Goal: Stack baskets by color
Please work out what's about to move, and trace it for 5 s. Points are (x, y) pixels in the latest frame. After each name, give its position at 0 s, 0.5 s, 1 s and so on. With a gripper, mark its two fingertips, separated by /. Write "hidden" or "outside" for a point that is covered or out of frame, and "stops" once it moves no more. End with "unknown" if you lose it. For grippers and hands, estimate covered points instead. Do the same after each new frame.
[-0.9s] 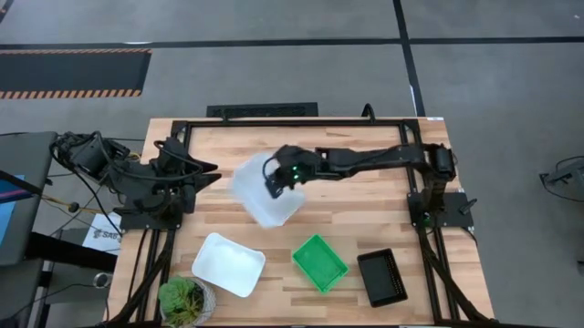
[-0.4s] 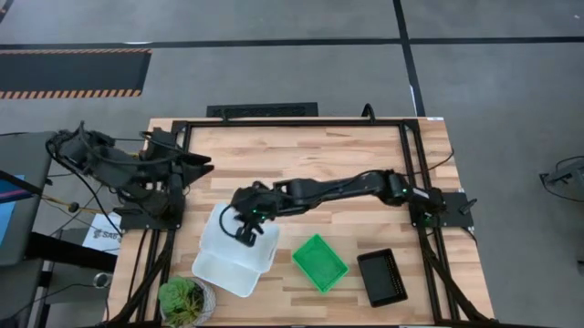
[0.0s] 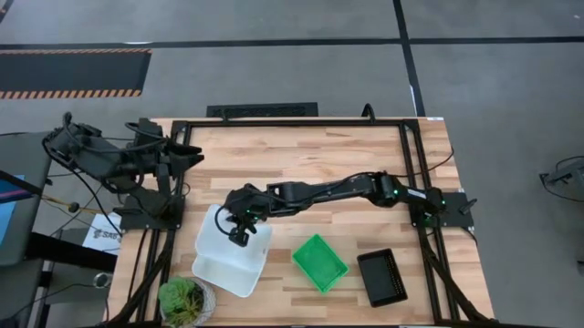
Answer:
white plastic basket: (235, 239) (232, 251) (234, 259) (242, 260) (248, 260) stops
white plastic basket: (228, 264) (228, 264) (231, 264) (241, 263) (248, 261) stops
robot's left gripper: (201, 151)/(203, 157) (202, 151)/(204, 157) (203, 153)/(206, 159) (204, 153)/(206, 159) (204, 154)/(206, 160) (204, 155)/(206, 161) (204, 155)/(206, 161) (204, 154)/(206, 160) (201, 150)/(204, 158) (195, 151)/(196, 157) (198, 172)/(195, 178)
robot's right gripper: (225, 220)/(225, 220) (223, 233)/(223, 233) (227, 240)/(227, 240) (238, 241)/(238, 241) (247, 241)/(247, 241) (247, 242)/(248, 239) (243, 242)/(245, 234) (266, 212)/(266, 202) (387, 152)/(386, 141) (371, 179)/(368, 169) (385, 187)/(381, 179)

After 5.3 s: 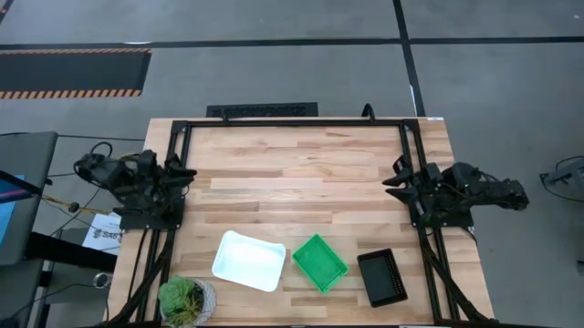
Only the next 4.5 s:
robot's left gripper: (197, 172)/(194, 178) (214, 187)/(213, 194) (223, 195)/(223, 202) stops
robot's right gripper: (388, 190)/(384, 182) (372, 194)/(369, 186) (367, 194)/(365, 187) stops

